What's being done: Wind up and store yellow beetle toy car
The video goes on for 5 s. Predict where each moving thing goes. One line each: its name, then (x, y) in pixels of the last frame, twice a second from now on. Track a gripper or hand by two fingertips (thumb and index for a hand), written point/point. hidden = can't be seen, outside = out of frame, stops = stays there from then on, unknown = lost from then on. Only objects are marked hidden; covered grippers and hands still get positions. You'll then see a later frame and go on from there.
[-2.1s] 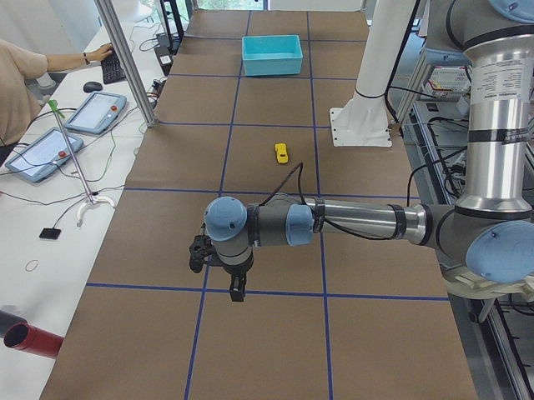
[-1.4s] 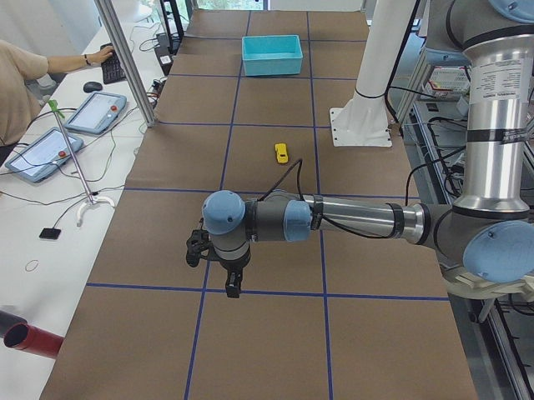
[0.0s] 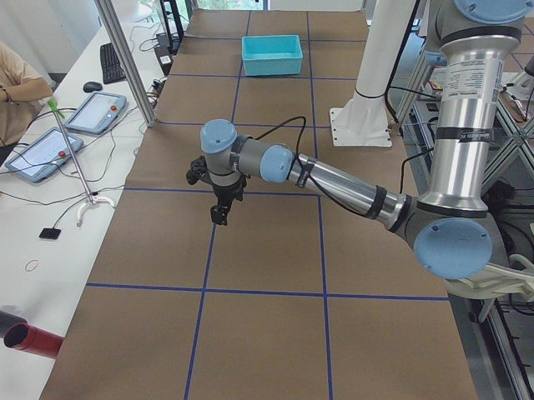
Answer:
robot's left gripper: (224, 225)/(239, 203) (227, 171)/(246, 157) (253, 144)/(272, 136) (270, 137)/(289, 132) (268, 141)/(288, 140) (268, 142)/(288, 141) (271, 146)/(288, 145) stops
robot's right gripper: (256, 8)/(260, 3) (258, 10)/(261, 5) (260, 13)/(263, 7) (261, 16)/(262, 10) stops

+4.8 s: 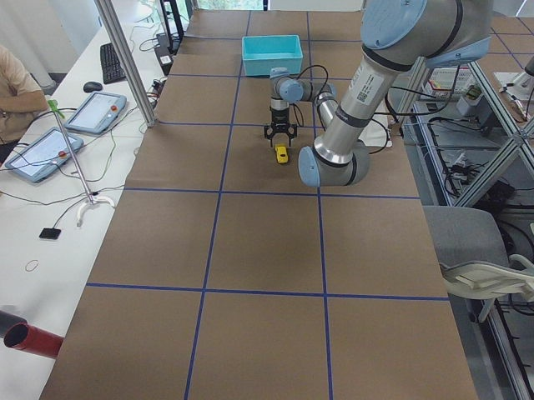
yellow beetle toy car: (281, 152) (283, 151) (278, 153) (261, 160) (247, 167) (245, 172) (243, 177) (241, 181) stops
robot's left gripper: (272, 148)/(289, 148) (277, 148)/(287, 147) (273, 147)/(283, 146) (252, 153)/(264, 153) (240, 162)/(252, 162) (239, 172)/(250, 172) (238, 173)/(249, 173) stops

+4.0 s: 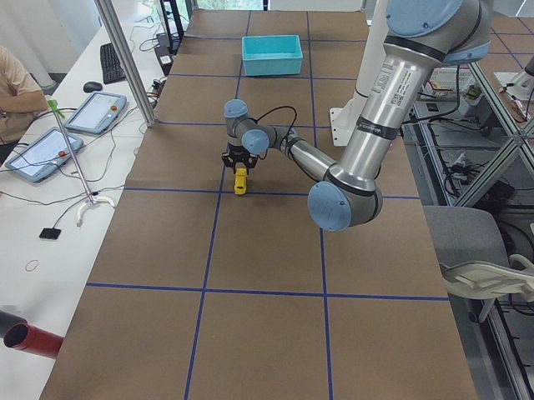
yellow beetle toy car: (240, 181) (241, 182) (243, 183) (244, 184) (245, 188) (245, 194) (246, 200) (248, 205) (249, 210) (250, 214) (251, 217)
robot's left gripper: (235, 174)/(247, 174) (236, 175)/(247, 175) (237, 176)/(248, 177) (238, 177)/(249, 178) (240, 182)/(251, 182) (241, 188)/(252, 188) (241, 193)/(252, 193) (243, 198)/(255, 199) (244, 203)/(256, 203) (246, 206)/(257, 207) (246, 209)/(258, 210)

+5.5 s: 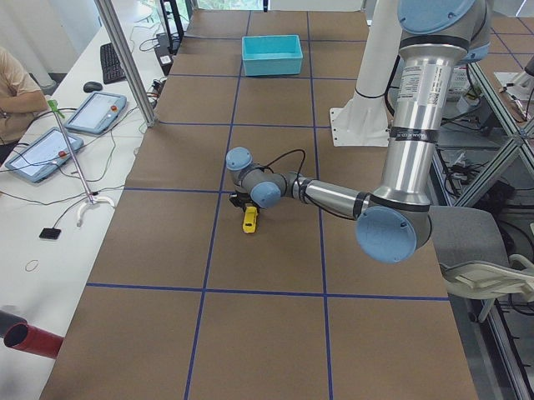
yellow beetle toy car: (250, 219) hidden hidden hidden (275, 86) (276, 85) stops
robot's left gripper: (246, 211)/(258, 212) (242, 211)/(259, 212) (236, 210)/(258, 211) (230, 212)/(253, 213) (211, 226)/(234, 218) (198, 248)/(213, 227) (193, 264)/(206, 239) (193, 288)/(208, 261) (202, 300)/(216, 271) (214, 302)/(226, 271) (214, 302)/(227, 271)
robot's right gripper: (264, 18)/(265, 12) (265, 18)/(265, 12) (265, 18)/(265, 12) (265, 18)/(265, 12) (263, 18)/(263, 12) (252, 14)/(253, 6) (256, 15)/(251, 8) (276, 32)/(264, 27) (281, 49)/(264, 45) (277, 69)/(261, 66) (283, 74)/(267, 72)

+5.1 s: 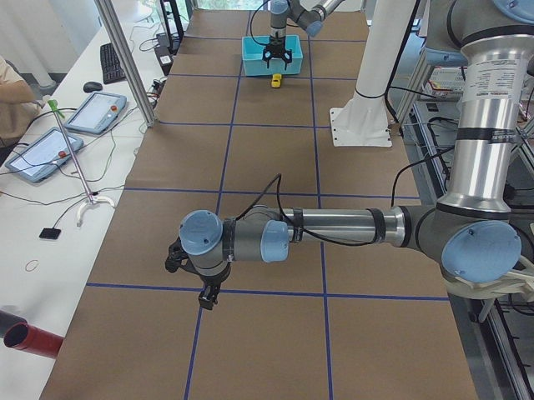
yellow beetle toy car: (276, 81) (276, 81) (276, 81) (277, 81) (277, 80) (274, 78) (265, 72) (267, 61) (268, 49) (269, 38) (267, 48)
robot's right gripper: (284, 74)/(268, 73) (285, 76)/(269, 75) (286, 79)/(270, 79) (285, 81)/(270, 80) (284, 83)/(269, 82) (280, 84)/(273, 84) (271, 78)/(263, 77) (268, 49)/(259, 49) (273, 39)/(265, 39) (273, 42)/(265, 43) (270, 52)/(263, 53)

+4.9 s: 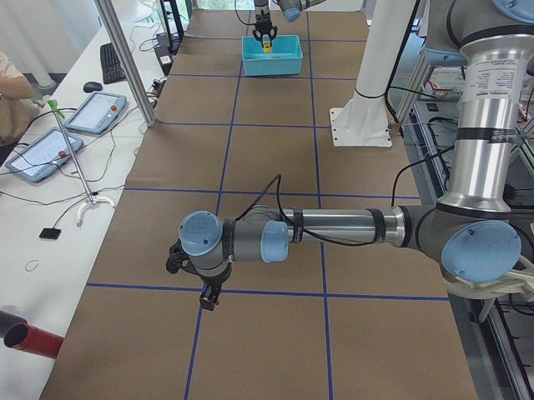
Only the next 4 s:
yellow beetle toy car: (267, 47) (269, 54) (270, 56) stops
human hand: outside outside outside outside (70, 65)/(75, 62) (83, 57)/(88, 54) (97, 50)/(101, 46) (108, 43)/(112, 39) (108, 44)/(112, 40)
robot's right gripper: (270, 51)/(263, 52) (272, 60)/(265, 61) (275, 60)/(262, 61) (268, 48)/(254, 47) (244, 21)/(237, 15) (242, 12)/(242, 6) (260, 12)/(261, 6) stops

